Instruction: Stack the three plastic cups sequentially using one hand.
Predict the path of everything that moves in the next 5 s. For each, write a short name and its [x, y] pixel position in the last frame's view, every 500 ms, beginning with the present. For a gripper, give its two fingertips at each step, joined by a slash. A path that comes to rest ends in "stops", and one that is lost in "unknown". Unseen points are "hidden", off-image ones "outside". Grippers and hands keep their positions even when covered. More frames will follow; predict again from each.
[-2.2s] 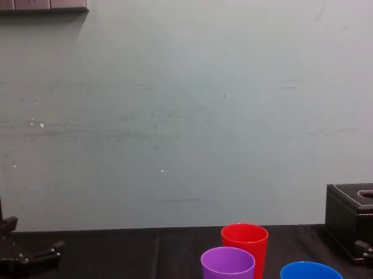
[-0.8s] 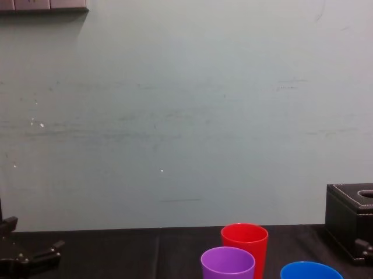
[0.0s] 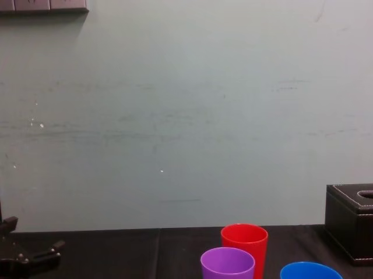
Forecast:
blue plastic cup: [311, 276] [311, 276] [311, 276] [311, 276] [310, 275] [310, 275] [310, 275] [310, 275] [311, 276] [307, 257] [281, 211]
right gripper: outside outside outside [303, 278]/[340, 274] [297, 278]/[333, 271] [288, 278]/[324, 269] [288, 278]/[324, 269] [288, 278]/[323, 270] [288, 278]/[323, 271] [278, 244]/[315, 229] [252, 192]/[287, 182]

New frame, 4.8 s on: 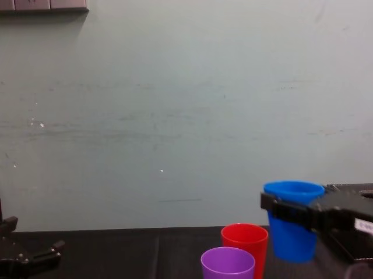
blue plastic cup: [293, 220] [264, 199] [251, 195] [248, 201] [245, 207] [244, 217] [244, 228] [243, 235] [244, 246] [247, 248] [247, 248]
right gripper: [263, 201]/[298, 189] [236, 180]/[271, 172] [224, 176]/[259, 168] [221, 183]/[257, 175] [219, 190]/[255, 182] [219, 201]/[254, 192] [219, 213]/[254, 203] [217, 221]/[252, 210] [214, 221]/[251, 208] [226, 208]/[264, 195] [258, 229]/[297, 211]

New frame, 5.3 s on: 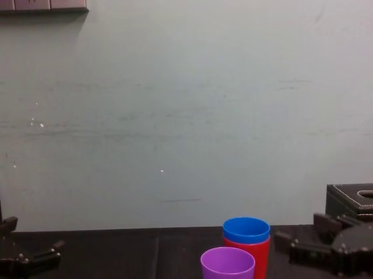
purple plastic cup: [228, 273] [228, 273] [228, 273] [228, 273] [228, 273] [228, 273] [228, 273] [228, 273] [228, 273] [228, 253] [228, 234]
right gripper: [277, 241]/[316, 221] [260, 271]/[301, 251] [232, 278]/[275, 268] [213, 278]/[257, 263] [202, 278]/[248, 257] [202, 278]/[248, 253] [203, 278]/[248, 253] [201, 278]/[244, 256] [200, 278]/[241, 259] [203, 249]/[243, 232] [205, 219]/[245, 205]

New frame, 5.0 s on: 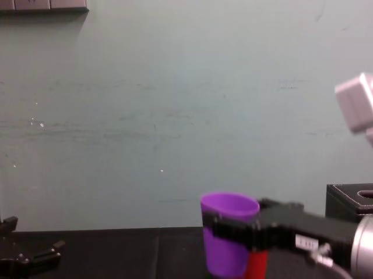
purple plastic cup: [228, 234] [236, 211] [243, 189] [246, 191] [248, 200] [247, 211] [244, 221] [244, 225] [245, 228] [248, 239] [248, 239]
right gripper: [205, 219]/[245, 205] [214, 196]/[252, 185] [222, 173]/[259, 165] [225, 176]/[261, 168] [226, 186]/[261, 177] [225, 198]/[259, 187] [222, 210]/[256, 198] [222, 214]/[256, 202] [220, 215]/[258, 201] [224, 215]/[266, 201] [255, 216]/[299, 203]

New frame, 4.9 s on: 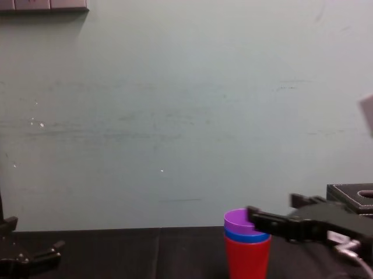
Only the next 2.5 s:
right gripper: [249, 214]/[293, 201] [280, 226]/[326, 211] [311, 237]/[360, 221] [323, 242]/[372, 226] stops

